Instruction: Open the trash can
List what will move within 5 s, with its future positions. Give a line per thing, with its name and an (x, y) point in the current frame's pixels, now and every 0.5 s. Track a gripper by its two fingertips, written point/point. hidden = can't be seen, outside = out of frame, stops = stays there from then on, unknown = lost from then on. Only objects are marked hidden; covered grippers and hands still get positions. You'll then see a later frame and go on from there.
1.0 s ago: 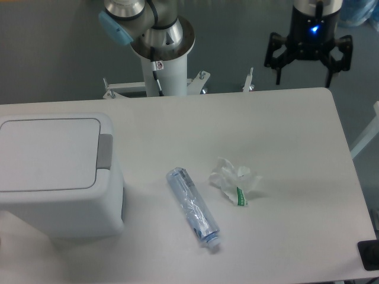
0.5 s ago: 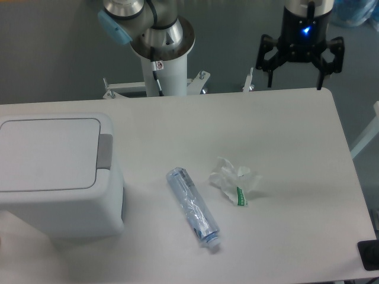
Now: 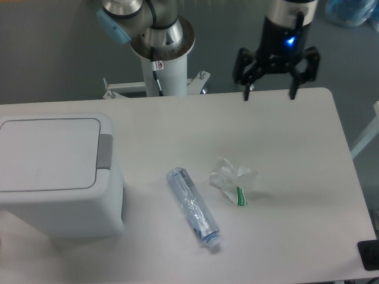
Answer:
white trash can lid: (49, 154) (49, 154) (49, 154) (49, 154) (49, 154) (49, 154) (49, 154) (49, 154) (44, 154) (5, 148) (4, 148)
gripper: (295, 96)/(251, 97) (244, 105)/(205, 108) (200, 120)/(158, 119) (166, 147)/(121, 144) (153, 155)/(108, 152) (151, 156)/(107, 152) (152, 158)/(108, 154) (152, 159)/(108, 155) (153, 159)/(109, 155) (152, 158)/(109, 155) (150, 153)/(106, 149)

